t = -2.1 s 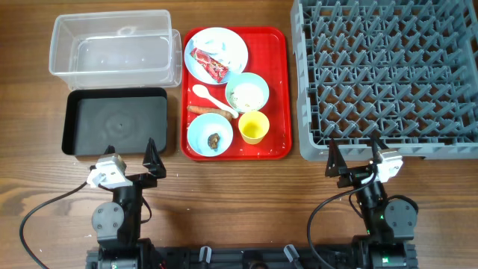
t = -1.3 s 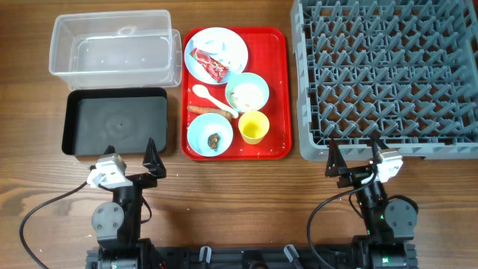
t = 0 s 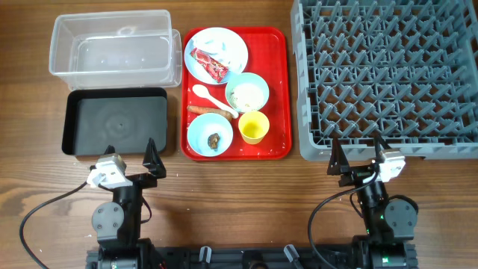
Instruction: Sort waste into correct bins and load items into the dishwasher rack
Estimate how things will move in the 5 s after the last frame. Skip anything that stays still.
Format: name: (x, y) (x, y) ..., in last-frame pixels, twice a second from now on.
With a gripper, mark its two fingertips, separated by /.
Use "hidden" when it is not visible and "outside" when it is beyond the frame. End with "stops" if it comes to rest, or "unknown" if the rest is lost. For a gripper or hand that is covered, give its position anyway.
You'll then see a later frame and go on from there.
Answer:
robot's left gripper: (112, 147)/(150, 140) (117, 142)/(155, 138) (113, 129)/(154, 130) (119, 93)/(158, 90) (164, 62)/(205, 63) (195, 71)/(233, 71) (190, 24)/(225, 8) (201, 59)/(229, 43) (204, 64)/(228, 51) (210, 62)/(225, 53) (216, 61)/(216, 61)
robot's right gripper: (335, 138)/(374, 134) (336, 136)/(377, 128) (334, 129)/(379, 113) (322, 105)/(362, 87) (317, 92)/(353, 77) (309, 96)/(341, 80) (309, 95)/(340, 82) (308, 100)/(339, 89) stops

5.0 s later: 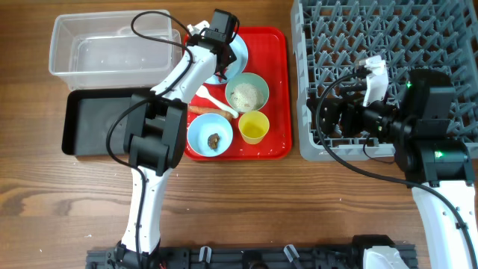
red wrapper: (212, 65) hidden hidden hidden (119, 66) stops
crumpled white napkin: hidden hidden (205, 54) (205, 54) (205, 54) (205, 54) hidden hidden hidden (152, 73) (152, 74)
robot's left gripper: (216, 61)/(216, 60) (193, 13)/(193, 13) (136, 25)/(136, 25) (120, 55)/(146, 31) (176, 34)/(209, 27) (196, 43)/(228, 42) (199, 51)/(220, 51) (209, 56)/(209, 56) (159, 14)/(159, 14) (132, 54)/(163, 38) (136, 53)/(165, 43)

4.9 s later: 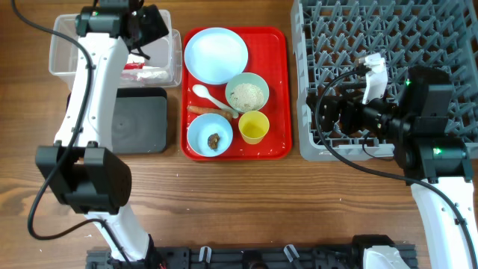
yellow cup: (254, 127) (254, 127) (254, 127) (254, 127) (250, 115) (245, 86) (246, 78) (249, 74) (251, 71) (252, 72) (289, 74)
robot's left gripper: (127, 43)/(157, 30) (176, 108)/(207, 106) (217, 122)/(241, 122) (234, 114)/(250, 116) (244, 120)/(244, 120) (235, 92)/(235, 92) (241, 81)/(241, 81) (244, 80)/(244, 80) (245, 79)/(245, 79) (244, 81)/(246, 79) (240, 85)/(247, 76)
robot's right gripper: (308, 100)/(338, 88) (308, 99)/(338, 88) (308, 99)/(338, 88) (308, 100)/(338, 89) (308, 99)/(338, 89) (302, 92)/(329, 82) (277, 88)/(280, 65) (250, 93)/(253, 75) (250, 89)/(252, 66) (252, 83)/(254, 67) (293, 67)/(296, 57)

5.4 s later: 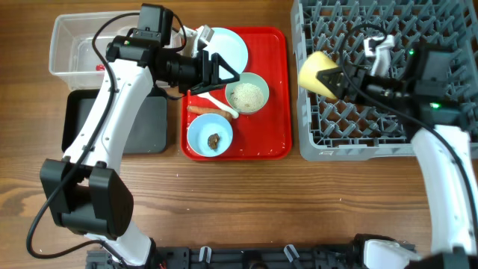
yellow cup: (318, 75) (347, 105) (336, 125) (329, 132) (327, 132) stops
light blue bowl: (210, 134) (210, 134) (210, 134) (210, 134) (210, 134) (206, 133) (188, 123) (170, 114) (151, 111) (141, 108) (139, 101)
brown food scrap: (214, 140) (214, 140) (214, 140) (214, 140) (214, 140) (210, 139) (190, 130) (171, 122) (148, 118) hidden (130, 135)
robot's left gripper: (222, 84)/(237, 78) (203, 83)/(222, 78) (199, 83)/(219, 78) (199, 83)/(219, 78) (217, 105)/(237, 105) (223, 131)/(238, 131) (227, 135)/(227, 135) (208, 106)/(208, 106) (155, 97)/(155, 97) (131, 96)/(131, 96) (125, 86)/(125, 86)
robot's right gripper: (322, 76)/(335, 79) (340, 104)/(362, 109) (328, 121)/(350, 126) (325, 89)/(361, 97) (311, 72)/(346, 78) stops

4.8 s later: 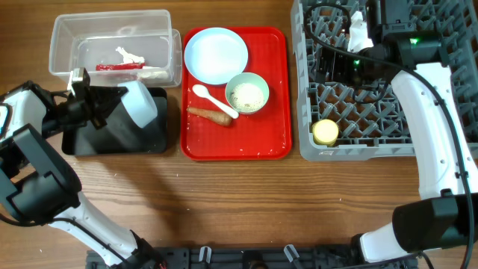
light blue bowl: (138, 103) (139, 99) (180, 55) (212, 43) (217, 57) (217, 61) stops
pale green bowl: (247, 93) (247, 93) (247, 93) (247, 93) (247, 93) (247, 93) (247, 93) (247, 93) (219, 92) (159, 92) (135, 106)
white rice: (246, 96) (246, 96) (246, 96) (246, 96) (246, 96) (246, 96) (246, 96) (246, 96) (218, 95) (154, 97) (125, 120)
robot's left gripper: (127, 89)/(127, 89) (125, 85)/(125, 85) (166, 45)/(166, 45) (235, 41)/(235, 41) (222, 55)/(236, 62) (254, 78)/(271, 90) (265, 97)/(278, 108) (270, 103)/(270, 103) (243, 86)/(243, 86) (171, 89)/(171, 89) (138, 98)/(138, 98)
robot's right gripper: (310, 72)/(346, 78) (310, 73)/(346, 77) (310, 72)/(346, 77) (310, 74)/(346, 79) (310, 74)/(346, 79) (313, 69)/(350, 75) (325, 68)/(361, 76) stops

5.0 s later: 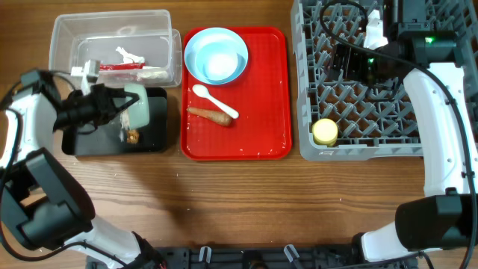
pale green bowl: (135, 106) (132, 106) (133, 101) (136, 103) (171, 88) (232, 83) (256, 98) stops
white rice: (125, 120) (120, 133) (126, 131) stops
robot's left gripper: (138, 98)/(138, 98) (127, 96)/(127, 96) (123, 91)/(123, 91) (123, 90)/(123, 90) (163, 72)/(163, 72) (264, 92)/(264, 92) (268, 108)/(274, 114) (248, 74)/(272, 85) (193, 96)/(211, 84) (204, 115)/(217, 104) (202, 116)/(217, 106)

